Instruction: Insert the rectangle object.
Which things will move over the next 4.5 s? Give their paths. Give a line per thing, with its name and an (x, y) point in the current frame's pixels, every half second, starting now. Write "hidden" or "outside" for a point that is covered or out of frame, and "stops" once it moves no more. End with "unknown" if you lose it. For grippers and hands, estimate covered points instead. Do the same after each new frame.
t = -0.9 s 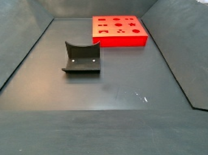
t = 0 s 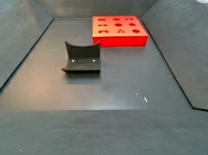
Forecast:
blue rectangular peg: hidden hidden hidden (100, 2) (101, 5) (102, 8) (101, 9) stops

